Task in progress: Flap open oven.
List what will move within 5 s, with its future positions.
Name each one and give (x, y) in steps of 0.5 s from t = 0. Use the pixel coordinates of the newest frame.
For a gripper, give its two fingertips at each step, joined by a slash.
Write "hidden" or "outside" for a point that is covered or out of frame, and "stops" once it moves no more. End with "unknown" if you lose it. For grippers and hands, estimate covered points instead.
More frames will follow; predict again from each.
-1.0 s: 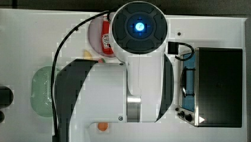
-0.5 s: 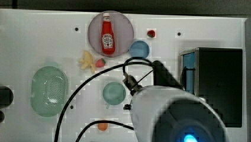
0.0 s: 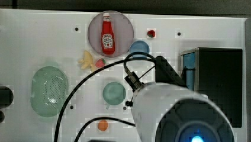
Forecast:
blue oven door with black handle: (189, 82) (189, 82) (189, 82) (189, 82) (189, 82) (189, 82) (189, 82) (186, 81) (180, 81) (172, 81) (166, 80)
gripper: (150, 103)/(136, 85) (147, 99)/(141, 91) (177, 104)/(170, 99) (195, 93)/(186, 91) (204, 88)/(196, 86) (196, 90)/(190, 89) (196, 88)/(189, 87) (189, 85)/(182, 85) (176, 82)/(170, 82) (160, 82)/(155, 83) (153, 85)/(149, 86)

